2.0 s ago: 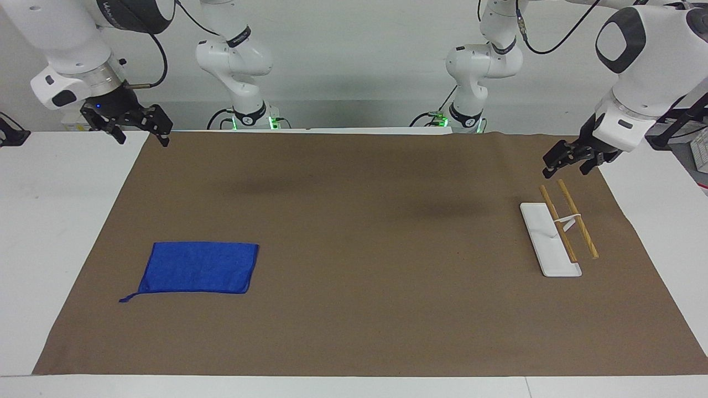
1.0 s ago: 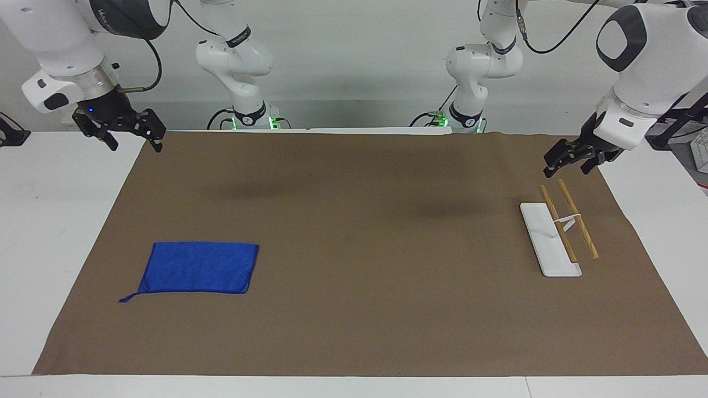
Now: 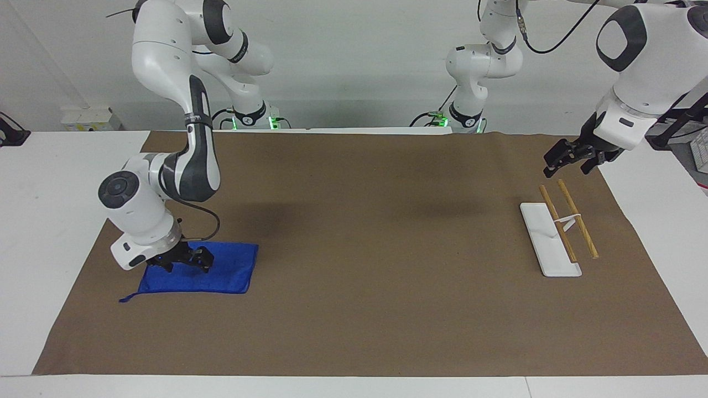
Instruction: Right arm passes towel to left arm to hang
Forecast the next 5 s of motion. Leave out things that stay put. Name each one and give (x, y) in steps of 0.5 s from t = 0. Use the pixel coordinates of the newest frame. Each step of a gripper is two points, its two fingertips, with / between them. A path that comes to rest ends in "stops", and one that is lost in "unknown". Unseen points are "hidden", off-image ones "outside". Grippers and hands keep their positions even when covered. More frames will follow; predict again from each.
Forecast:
blue towel: (199, 268) (199, 268) (199, 268) (201, 269) (219, 265) (266, 251) (321, 231) (373, 219) (407, 215) (417, 212) (424, 210)
robot's left gripper: (550, 174)/(584, 170) (550, 174)/(584, 170) (550, 174)/(584, 170) (550, 174)/(584, 170) (550, 174)/(584, 170) (552, 177)/(585, 172) (552, 190)/(567, 175) (540, 212)/(530, 188) (516, 246)/(497, 218) (492, 247)/(475, 219) (467, 242)/(454, 213)
robot's right gripper: (173, 270)/(206, 271) (182, 275)/(213, 276) (186, 273)/(212, 272) (195, 273)/(204, 273) (211, 265)/(213, 265) (259, 247)/(260, 247) (312, 227)/(313, 228) (364, 220)/(365, 221) (406, 212)/(406, 213) (407, 210)/(408, 212) (416, 208)/(416, 209)

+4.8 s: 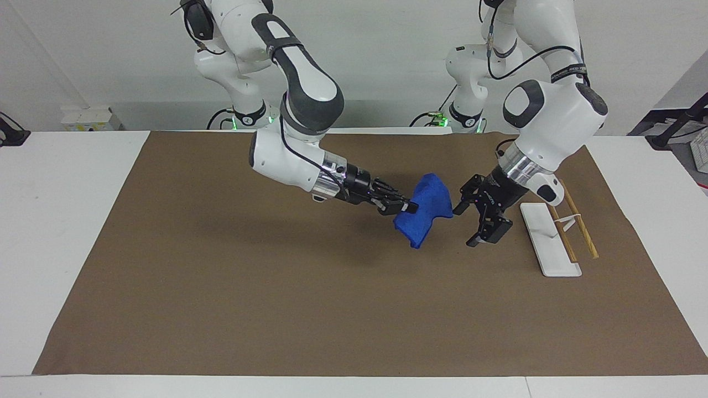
blue towel: (424, 210) (424, 210) (423, 210) (420, 210) (420, 211) (420, 211) (420, 211) (422, 210) (429, 234) (466, 250) (520, 251)
robot's left gripper: (472, 245)/(458, 216) (462, 234)/(453, 205) (465, 238)/(454, 209) (451, 237)/(441, 209) (449, 236)/(439, 209) (443, 230)/(439, 220) (443, 226)/(442, 225) (443, 226)/(442, 225) (447, 226)/(446, 226) (489, 233)/(489, 233) (552, 230)/(552, 230)
robot's right gripper: (415, 208)/(416, 209) (416, 208)/(416, 209) (416, 208)/(416, 209) (416, 208)/(416, 209) (416, 208)/(416, 209) (415, 208)/(416, 209) (415, 208)/(416, 209) (411, 206)/(416, 214) (385, 207)/(406, 218) (298, 238)/(330, 241) (188, 215)/(230, 218)

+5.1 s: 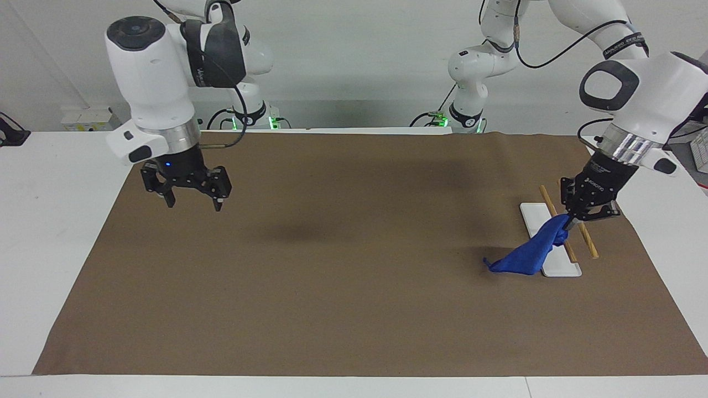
blue towel: (533, 250) (570, 240) (590, 236) (590, 234) (582, 231) (579, 230) (566, 236) stops
robot's left gripper: (566, 228)/(565, 228) (617, 214)/(616, 214) (645, 207)/(644, 206) (642, 201)/(641, 201) (625, 192)/(625, 192) (630, 189)/(629, 188) (629, 194)/(619, 185) (636, 196)/(617, 175) (588, 190)/(598, 171) (540, 182)/(571, 175) (526, 176)/(562, 174)
robot's right gripper: (173, 204)/(216, 208) (124, 186)/(166, 193) (121, 176)/(163, 183) (122, 163)/(162, 169) stops

